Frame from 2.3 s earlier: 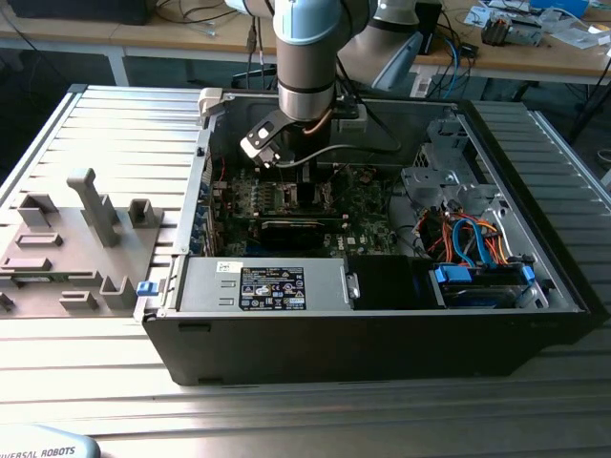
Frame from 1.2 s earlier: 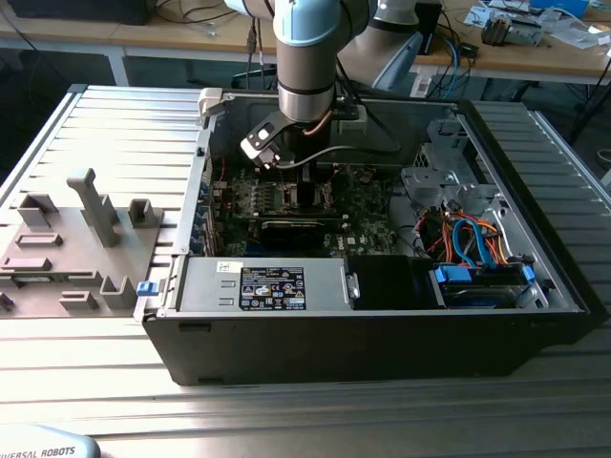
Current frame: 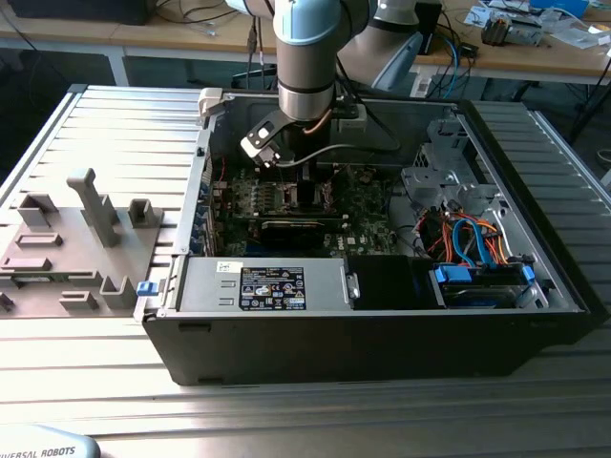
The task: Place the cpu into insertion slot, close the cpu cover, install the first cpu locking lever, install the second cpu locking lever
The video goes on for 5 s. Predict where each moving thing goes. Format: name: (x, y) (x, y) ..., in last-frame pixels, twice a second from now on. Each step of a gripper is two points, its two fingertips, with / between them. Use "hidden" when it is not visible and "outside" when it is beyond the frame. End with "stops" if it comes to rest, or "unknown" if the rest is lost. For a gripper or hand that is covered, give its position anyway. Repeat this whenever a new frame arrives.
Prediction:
gripper: (306, 207)/(305, 185) (305, 207)/(305, 184) (306, 206)/(305, 184) (306, 203)/(305, 181) (307, 198)/(306, 176) (307, 196)/(306, 178) (305, 193)/(305, 185) (304, 189)/(304, 189) (306, 186)/(306, 186) (307, 179)/(307, 178) (308, 173)/(308, 173)

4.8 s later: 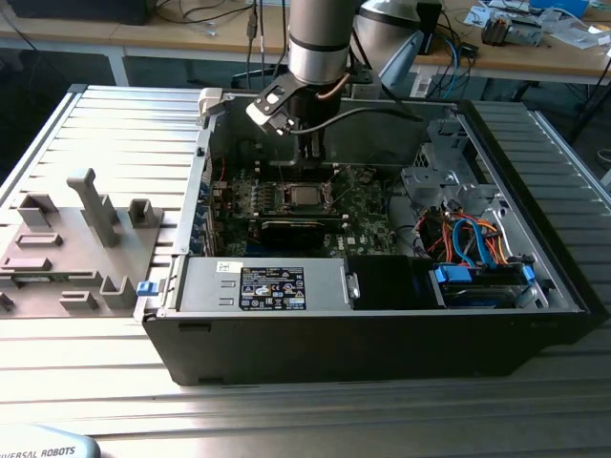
gripper: (307, 176)/(307, 176) (308, 170)/(308, 169) (309, 163)/(309, 163) (309, 160)/(309, 160) (309, 160)/(309, 160) (309, 160)/(309, 160) (312, 160)/(312, 160) (315, 161)/(315, 160) (318, 161)/(318, 161) stops

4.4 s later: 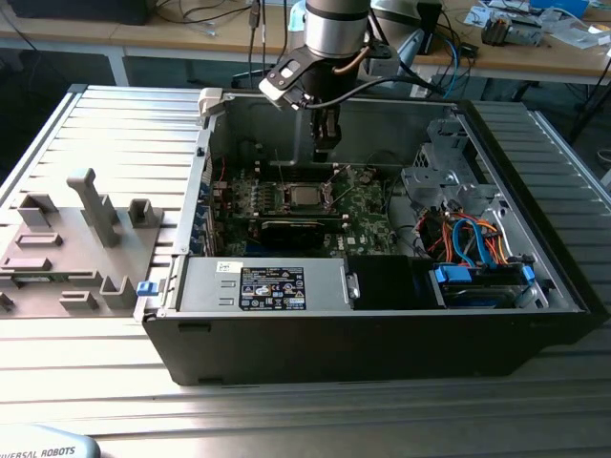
gripper: (319, 161)/(319, 161) (321, 161)/(320, 161) (322, 161)/(322, 161) (325, 161)/(325, 161) (327, 161)/(327, 161) (328, 161)/(328, 161) (329, 161)/(329, 161) (331, 161)/(331, 161) stops

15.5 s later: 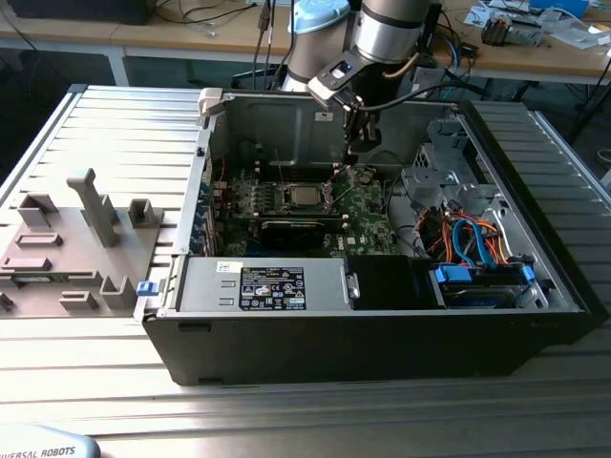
gripper: (348, 163)/(348, 163) (349, 163)/(349, 163) (350, 163)/(350, 163) (351, 163)/(351, 163) (353, 163)/(353, 163) (355, 163)/(354, 163) (356, 163)/(356, 163) (357, 164)/(357, 163) (358, 164)/(358, 164) (360, 164)/(360, 164) (363, 164)/(363, 164)

